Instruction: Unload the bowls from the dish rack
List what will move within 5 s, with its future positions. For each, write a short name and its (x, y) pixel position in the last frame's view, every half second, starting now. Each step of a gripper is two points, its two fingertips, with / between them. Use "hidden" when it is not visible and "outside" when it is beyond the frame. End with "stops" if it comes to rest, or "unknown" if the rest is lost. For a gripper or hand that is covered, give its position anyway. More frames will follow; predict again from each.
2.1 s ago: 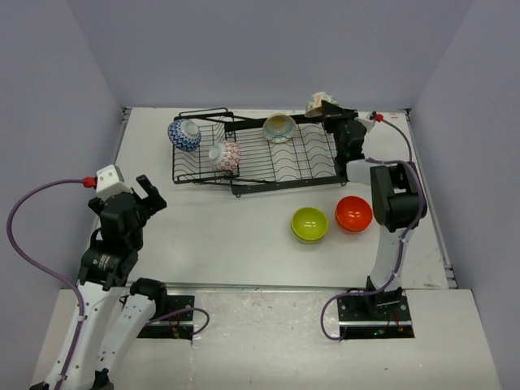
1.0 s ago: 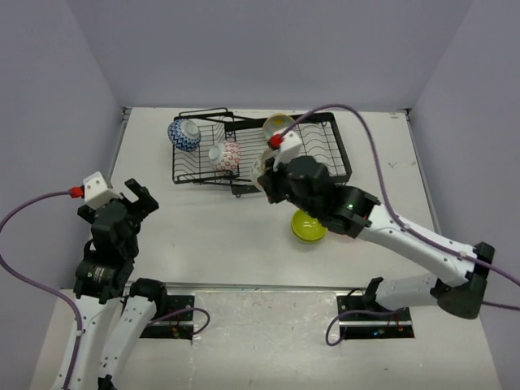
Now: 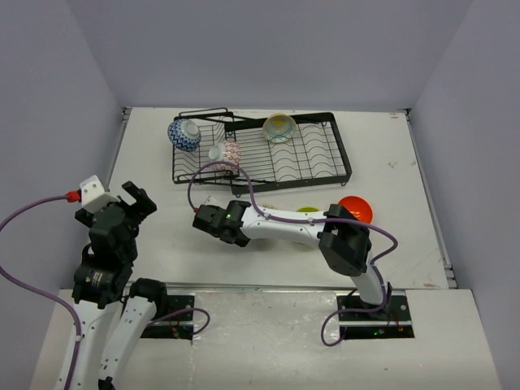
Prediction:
yellow bowl with teal pattern: (279, 128) (279, 128) (279, 128) (279, 128) (279, 128) (279, 128) (279, 128) (279, 127) (281, 118) (283, 96) (257, 115)
robot's right gripper: (252, 231)/(252, 231) (250, 237)/(255, 230) (241, 190)/(269, 176) (285, 116)/(296, 139) (279, 112)/(280, 136) (276, 106)/(277, 125) (280, 114)/(280, 119) (280, 114)/(280, 115) (281, 115)/(281, 116) (285, 93)/(285, 94) (254, 121)/(254, 121)

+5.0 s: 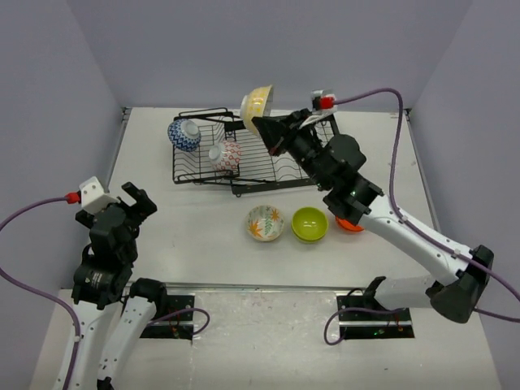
yellow bowl with teal pattern: (257, 110) (257, 203) (267, 215) (265, 218) stops
robot's left gripper: (112, 208)/(142, 191) (110, 209)/(139, 191) (109, 210)/(138, 191) (109, 210)/(138, 191) (109, 210)/(138, 191) (110, 209)/(139, 191) (135, 181)/(163, 164) (148, 149)/(160, 131) (162, 138)/(164, 125) (166, 138)/(166, 127) (167, 136)/(166, 126)
robot's right gripper: (255, 117)/(256, 117) (243, 213)/(243, 212) (255, 226)/(255, 226) (251, 226)/(252, 226) (250, 233)/(255, 227) (250, 231)/(264, 218) (253, 228)/(278, 210) (264, 242)/(283, 221) (261, 246)/(279, 224) stops

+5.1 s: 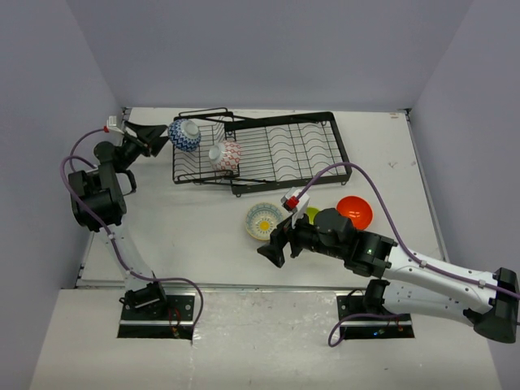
robot's right gripper: (258, 249)/(276, 227) (258, 250)/(275, 228) (257, 251)/(274, 229) (255, 251)/(273, 229) (255, 251)/(272, 228) (254, 252)/(271, 229) (253, 252)/(269, 229) (253, 254)/(269, 230) stops

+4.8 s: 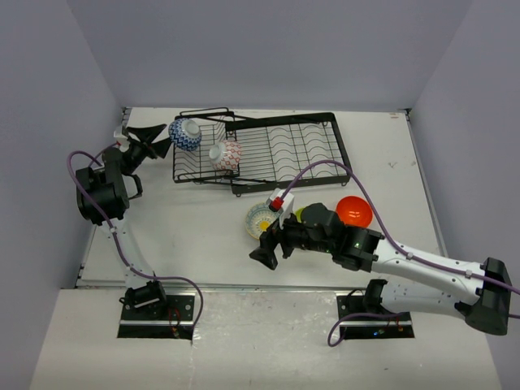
blue zigzag bowl with red interior: (185, 134) (185, 134) (188, 132) (188, 132) (189, 132) (192, 130) (198, 125) (197, 94) (186, 128) (168, 195) (192, 223)
robot's left gripper: (173, 137)/(166, 126) (173, 136)/(166, 125) (177, 130)/(171, 119) (178, 126)/(173, 117) (179, 123)/(175, 118) (182, 120)/(181, 119) (188, 114)/(188, 113) (191, 78)/(190, 78) (188, 100)/(188, 100) (182, 194)/(182, 194) (209, 223)/(210, 223)
robot's right gripper: (250, 254)/(265, 231) (249, 254)/(265, 230) (249, 254)/(265, 230) (249, 254)/(264, 230) (249, 254)/(264, 230) (249, 254)/(264, 230) (249, 253)/(265, 230) (250, 251)/(266, 228) (271, 226)/(293, 207) (287, 224)/(312, 209) (287, 221)/(314, 207)

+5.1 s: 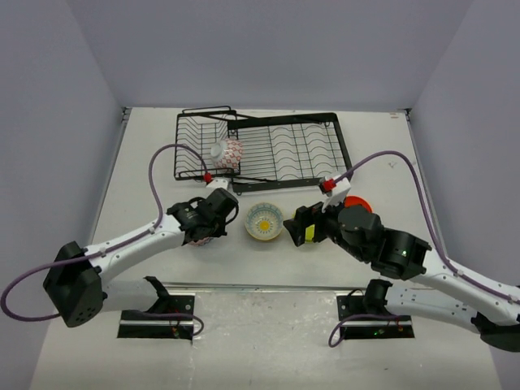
robot's left gripper: (215, 226)/(216, 226) (224, 228)/(224, 228) (204, 212)/(234, 212) (108, 188)/(135, 168) (113, 200)/(141, 183) (119, 198)/(148, 184) stops
robot's right gripper: (285, 221)/(312, 207) (284, 216)/(312, 203) (282, 196)/(308, 190) (244, 175)/(260, 175) (240, 157)/(249, 160) (241, 159)/(247, 163) (240, 156)/(243, 161) (240, 154)/(241, 159) (240, 149)/(240, 154) (238, 152)/(237, 158) (237, 152)/(235, 158)

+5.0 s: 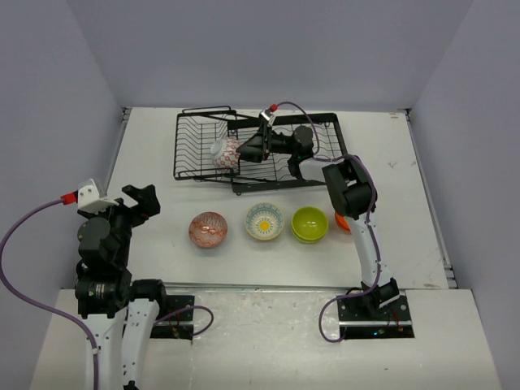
white bowl with red diamond pattern: (227, 152) (226, 153) (226, 154) (224, 154) (219, 151) (215, 152) (216, 180) (217, 207) (214, 219) (210, 225) (210, 227)
robot's left gripper: (122, 197)/(151, 185) (122, 197)/(151, 185) (122, 197)/(151, 186) (122, 197)/(152, 186) (122, 197)/(152, 186) (121, 197)/(151, 186) (95, 211)/(123, 191) (85, 220)/(113, 199) stops
robot's right gripper: (237, 152)/(236, 158) (236, 153)/(234, 159) (228, 153)/(227, 158) (225, 155)/(225, 156) (221, 152)/(221, 152) (216, 147)/(216, 148) (182, 182)/(182, 181) (212, 230)/(213, 229) (211, 235)/(212, 234) (208, 238)/(208, 236) (200, 242)/(209, 225)

